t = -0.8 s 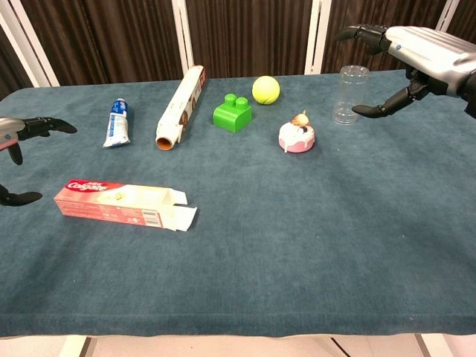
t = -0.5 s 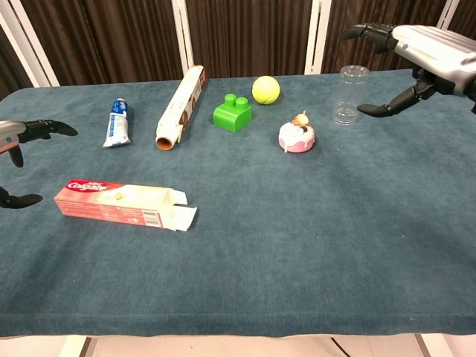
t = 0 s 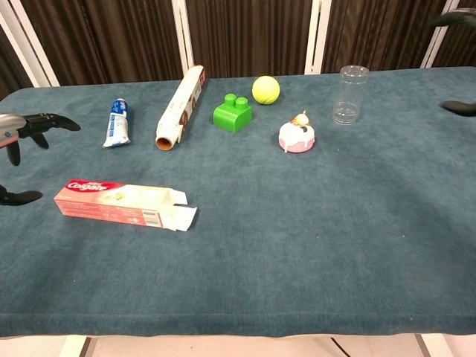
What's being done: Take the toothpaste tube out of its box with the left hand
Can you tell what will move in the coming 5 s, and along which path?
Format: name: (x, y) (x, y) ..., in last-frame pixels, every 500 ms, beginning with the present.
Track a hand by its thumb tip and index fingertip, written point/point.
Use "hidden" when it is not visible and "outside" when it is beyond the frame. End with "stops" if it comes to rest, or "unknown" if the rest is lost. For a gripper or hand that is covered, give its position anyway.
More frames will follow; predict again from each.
red Colgate toothpaste box: (122, 204) (122, 204) (122, 204) (122, 204) (99, 184) (66, 161) (6, 131) (5, 80) (19, 112) (31, 219) (31, 239)
red and white toothpaste tube: hidden hidden hidden hidden hidden hidden hidden (66, 175) (62, 189) stops
left robot hand: (42, 195)/(80, 129) (87, 208)/(131, 142) (125, 226)/(166, 172) (123, 210)/(149, 179) (93, 191)/(119, 161) (68, 176)/(95, 147) outside outside outside (15, 229)/(42, 198) (0, 219)/(51, 163)

